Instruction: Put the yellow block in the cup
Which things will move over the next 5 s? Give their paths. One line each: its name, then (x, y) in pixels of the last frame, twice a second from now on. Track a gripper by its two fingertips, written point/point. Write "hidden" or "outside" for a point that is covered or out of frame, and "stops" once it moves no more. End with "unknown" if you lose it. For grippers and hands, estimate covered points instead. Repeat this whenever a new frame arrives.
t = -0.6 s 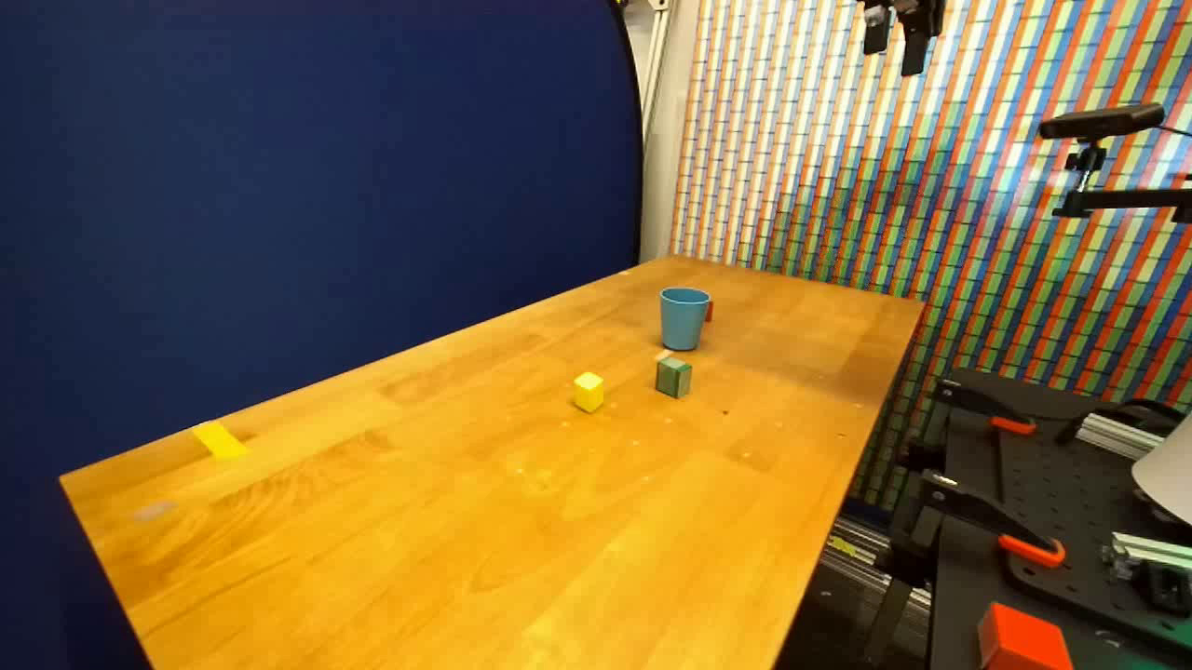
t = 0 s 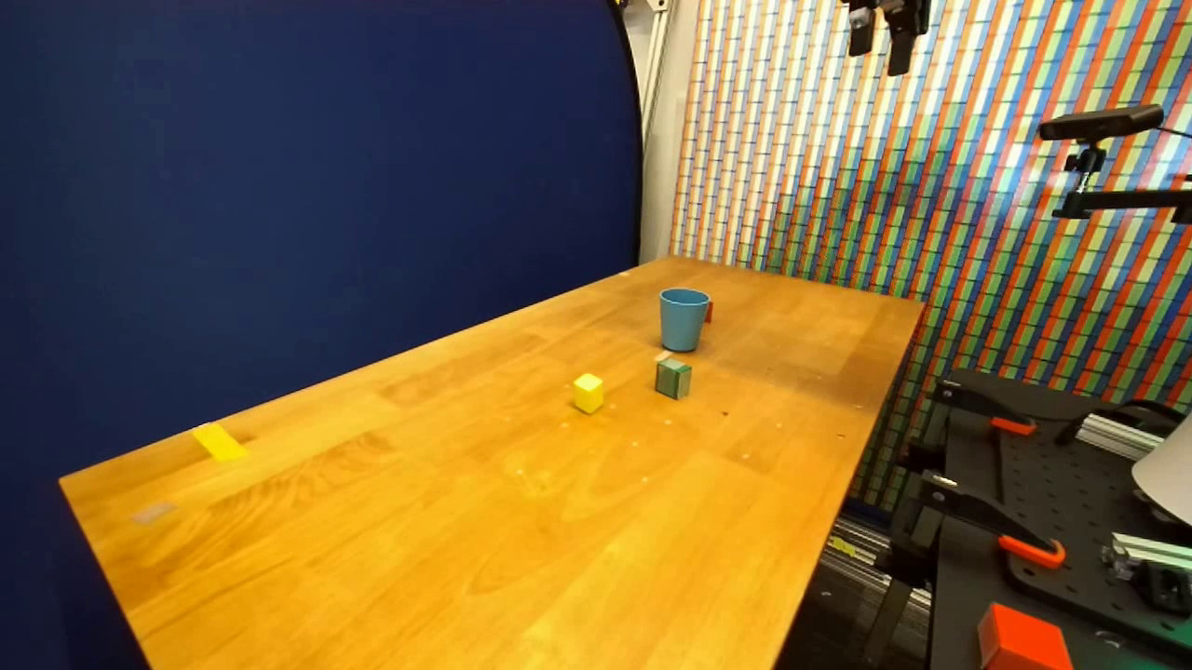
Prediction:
yellow block: (589, 393) (589, 393) (589, 393) (589, 393) (589, 393) (589, 393) (589, 391) (590, 354) (627, 269) (673, 242) hidden
gripper: (898, 73)/(863, 56) (772, 178)/(737, 181) (719, 292)/(685, 307) (683, 337)/(652, 356) (649, 364)/(618, 386) (626, 389)/(595, 414) (604, 397)/(585, 413) (594, 365)/(582, 373) (632, 261)/(617, 265) (682, 247)/(667, 251) (708, 257)/(678, 264)

